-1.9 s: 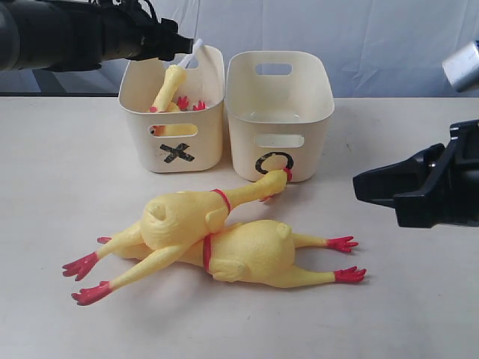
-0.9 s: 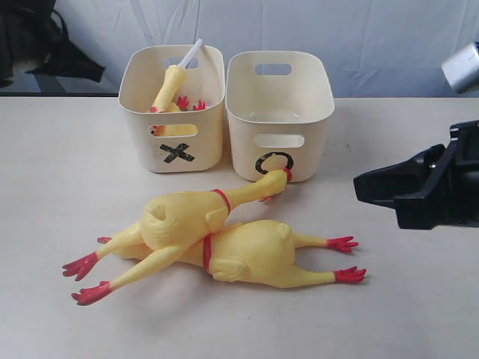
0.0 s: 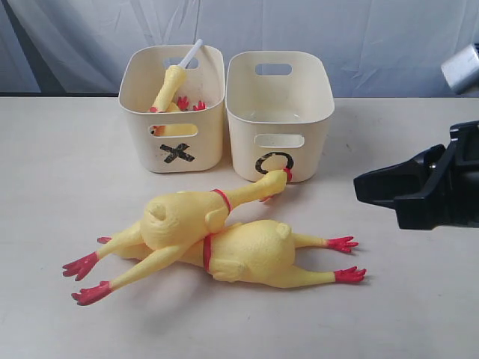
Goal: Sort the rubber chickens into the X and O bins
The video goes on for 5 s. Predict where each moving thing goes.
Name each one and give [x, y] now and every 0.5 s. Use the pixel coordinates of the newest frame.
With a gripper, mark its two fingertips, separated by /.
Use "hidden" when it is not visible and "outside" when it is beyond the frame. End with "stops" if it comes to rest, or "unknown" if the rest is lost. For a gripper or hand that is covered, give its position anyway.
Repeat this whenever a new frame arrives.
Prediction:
robot's right gripper: [353, 188]/[353, 188] [351, 183]/[351, 183] [346, 185]/[346, 185] [306, 204]/[306, 204] [258, 203]/[258, 203] [229, 192]/[229, 192] [182, 226]/[182, 226] [215, 190]/[215, 176] [225, 213]/[219, 177] [238, 210]/[233, 175] [241, 201]/[238, 166]

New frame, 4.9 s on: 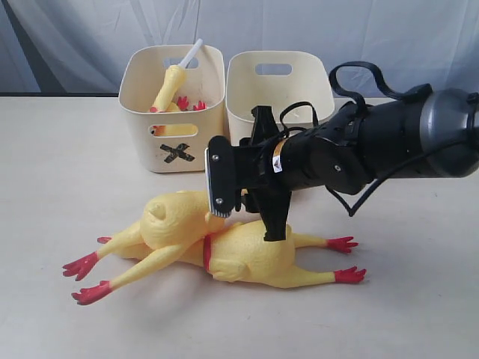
yellow rubber chicken: [182, 223] [182, 223] [182, 223] [182, 223] [182, 223] [183, 222] [195, 213] [212, 205] [220, 208] [216, 214] [213, 220]
robot's right gripper: [241, 201]/[238, 166] [235, 201]/[232, 166] [247, 213]/[242, 179] [241, 208]/[237, 176] [242, 213]/[238, 185] [241, 207]/[239, 192] [253, 190]/[252, 176] [266, 194]/[266, 180] [260, 218]/[262, 206] [248, 231]/[251, 221] [240, 236]/[246, 215]

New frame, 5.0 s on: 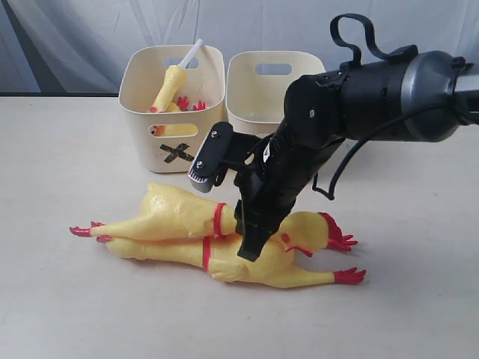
yellow rubber chicken: [213, 220] [208, 204] [214, 151] [228, 67] [251, 80] [275, 92] [298, 105] [294, 102] [293, 101] [293, 101] [291, 107]
robot's right gripper: [240, 236]/[246, 215] [238, 233]/[243, 219] [230, 163]/[238, 151] [239, 95]/[254, 88] [309, 70]/[325, 68] [305, 98]/[319, 98] [299, 121]/[313, 120] [294, 115]/[307, 115] [294, 116]/[307, 116] [294, 116]/[307, 116] [290, 115]/[309, 115]

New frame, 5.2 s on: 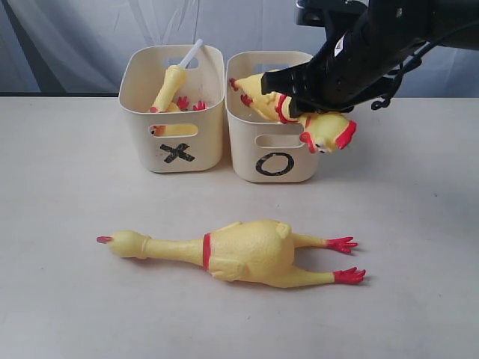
yellow rubber chicken: [239, 254] [239, 254] [239, 254] [239, 254] [239, 254] [239, 254] [239, 254] [239, 254] [238, 254] [225, 235] [247, 166]
robot's right gripper: [290, 114]/[309, 114] [283, 71]/[321, 72] [272, 58]/[310, 44] [202, 112]/[232, 80] [147, 210]/[169, 173] [132, 262]/[147, 223] [133, 267]/[147, 229] [138, 271]/[150, 234] [145, 263]/[150, 246] [125, 228]/[133, 213] [75, 108]/[92, 94]

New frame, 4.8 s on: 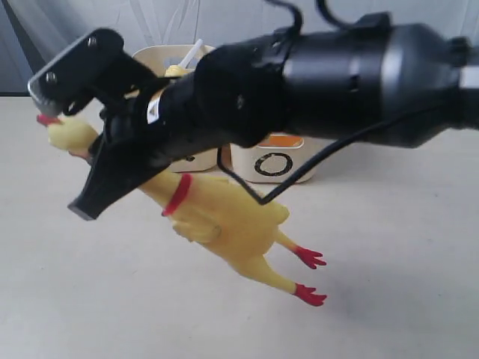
yellow rubber chicken: [206, 209] [310, 101] [405, 11] [423, 1] [376, 0] [334, 1] [308, 2] [286, 15] [283, 34] [280, 51] [273, 61]
robot's right gripper: [97, 166]/[109, 152] outside outside outside outside outside outside outside outside outside outside

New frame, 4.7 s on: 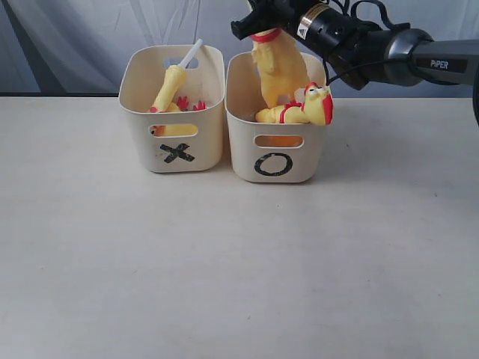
yellow rubber chicken: [278, 58] [270, 62] [262, 66] [254, 70] [246, 70] [244, 71] [244, 71] [244, 71] [244, 71] [245, 64] [245, 55]
robot's right gripper: outside outside outside [206, 27]/[223, 3] [199, 9]/outside [197, 10]/outside [173, 10]/outside [171, 22]/outside [179, 19]/[194, 1] [184, 13]/[190, 5] outside

